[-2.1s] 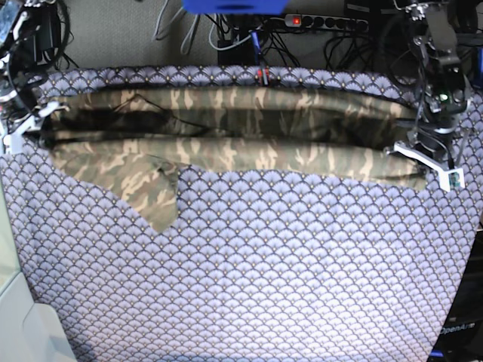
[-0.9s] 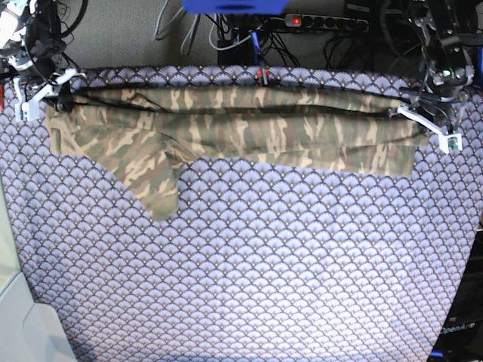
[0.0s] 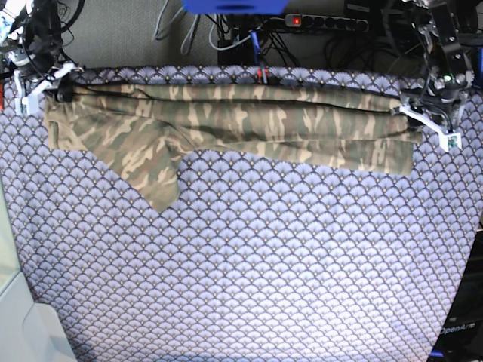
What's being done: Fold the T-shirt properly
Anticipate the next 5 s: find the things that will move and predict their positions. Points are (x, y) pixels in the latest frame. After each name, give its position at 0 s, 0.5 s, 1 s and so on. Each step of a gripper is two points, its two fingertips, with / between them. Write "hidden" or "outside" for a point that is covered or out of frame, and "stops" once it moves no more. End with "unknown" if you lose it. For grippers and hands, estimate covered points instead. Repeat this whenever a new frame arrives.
camouflage T-shirt: (221, 127) (210, 124) (209, 124) (209, 124) (209, 124) (209, 124) (210, 124) (211, 122) (212, 121) stops
robot's left gripper: (430, 124)/(410, 128) (434, 140)/(413, 143) (423, 149)/(402, 153) (387, 152)/(367, 153) (387, 151)/(371, 151) (394, 144)/(379, 146) (395, 142)/(380, 144) (395, 137)/(380, 139) stops
robot's right gripper: (70, 99)/(67, 99) (38, 94)/(25, 91) (36, 97)/(22, 94) (32, 107)/(19, 104) (42, 159)/(27, 160) (116, 189)/(101, 193) (130, 185)/(116, 188) (134, 179)/(122, 182) (144, 168)/(143, 169) (105, 143)/(103, 144) (99, 113)/(97, 113)

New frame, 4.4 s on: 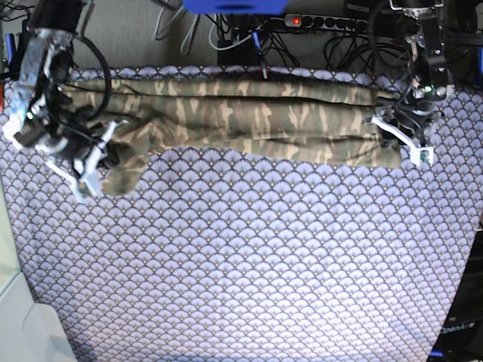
camouflage T-shirt: (211, 121) (213, 119) (216, 118) (218, 117) (218, 116) (218, 114) (214, 115) (175, 115) (165, 116) stops
robot's left gripper: (396, 136)/(380, 137) (397, 136)/(382, 137) (398, 135)/(383, 136) (405, 133)/(381, 135) (404, 130)/(379, 131) (386, 131)/(382, 132) (371, 142)/(367, 142) (280, 150)/(276, 150) (184, 144)/(180, 143) (167, 139)/(163, 138) (165, 147)/(144, 138)
robot's right gripper: (116, 162)/(114, 163) (101, 114)/(100, 114) (77, 109)/(75, 109) (88, 93)/(82, 94) (91, 94)/(79, 96) (91, 95)/(79, 97) (91, 95)/(79, 96) (91, 95)/(79, 97) (91, 98)/(79, 100) stops

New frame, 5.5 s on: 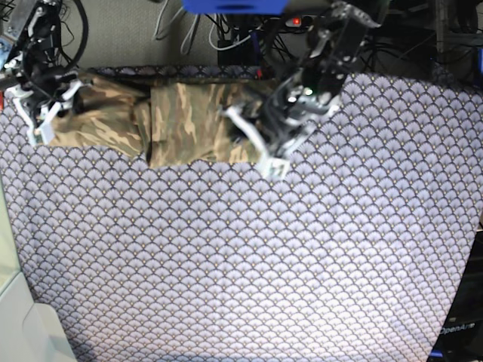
camouflage T-shirt: (162, 118) (160, 120) (159, 120) (159, 120) (158, 120) (158, 120) (159, 120) (159, 120) (162, 120) (171, 121) (177, 121)
robot's left gripper: (249, 145)/(228, 139) (260, 138)/(240, 133) (260, 138)/(241, 133) stops
robot's right gripper: (81, 109)/(69, 111) (68, 112)/(55, 115) (51, 119)/(29, 120) (52, 118)/(34, 116) (51, 125)/(35, 122) (45, 126)/(28, 123) (49, 122)/(35, 115) (62, 118)/(50, 112) (67, 123)/(55, 118) (91, 125)/(81, 122) (112, 117)/(104, 116)

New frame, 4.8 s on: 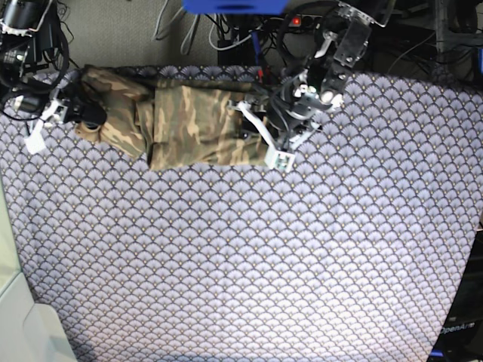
camouflage T-shirt: (175, 121) (180, 121) (195, 124) (212, 126) (232, 131) (239, 131) (246, 130) (251, 129) stops
robot's left gripper: (263, 136)/(243, 131) (263, 136)/(243, 131) (264, 136)/(244, 131) (306, 137)/(285, 135) (315, 142)/(295, 141) (314, 139)/(294, 138) (343, 136)/(322, 138) (343, 125)/(323, 127) (343, 122)/(324, 124) (378, 109)/(358, 110) (385, 109)/(366, 111)
robot's right gripper: (105, 119)/(94, 117) (109, 116)/(107, 116) (105, 148)/(103, 149) (171, 147)/(168, 149) (217, 153)/(215, 155) (258, 132)/(255, 135) (269, 147)/(266, 150) (290, 140)/(287, 143) (303, 137)/(292, 149) (323, 145)/(313, 161) (237, 166)/(235, 170)

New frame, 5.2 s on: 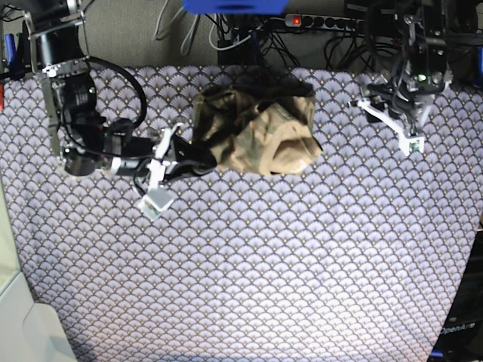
camouflage T-shirt: (254, 127) (264, 126) (268, 124) (266, 123) (266, 122) (266, 122) (266, 121) (264, 122) (261, 122) stops
robot's left gripper: (386, 116)/(366, 118) (377, 119)/(357, 121) (376, 120)/(356, 121) (382, 114)/(362, 115) (372, 117)/(352, 119) (373, 118)/(353, 119) (373, 118)/(353, 119) (367, 129)/(347, 132) (349, 138)/(331, 144) (341, 134)/(323, 141) (319, 137)/(300, 143)
robot's right gripper: (213, 165)/(211, 168) (239, 125)/(236, 128) (302, 96)/(300, 100) (276, 115)/(274, 120) (219, 145)/(214, 151) (229, 136)/(221, 151) (227, 132)/(218, 146) (221, 139)/(218, 142) (181, 172)/(179, 176) (162, 171)/(156, 176) (162, 170)/(157, 175)

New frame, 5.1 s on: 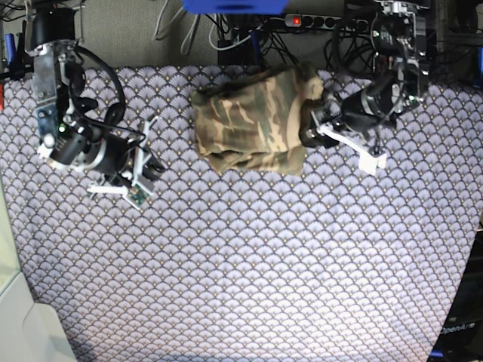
robot's left gripper: (319, 136)/(301, 142) (300, 131)/(286, 134) (294, 144)/(292, 144) (296, 180)/(295, 180) (277, 167)/(276, 167) (279, 158)/(278, 159) (295, 161)/(294, 161) (305, 178)/(304, 178) (355, 172)/(354, 172) (367, 145)/(367, 145) (360, 128)/(359, 128)
robot's right gripper: (162, 169)/(157, 175) (166, 169)/(161, 175) (166, 169)/(161, 175) (165, 170)/(159, 176) (210, 159)/(206, 165) (227, 140)/(223, 144) (220, 113)/(215, 117) (209, 117)/(205, 120) (184, 124)/(179, 127) (226, 138)/(221, 143) (247, 138)/(243, 143)

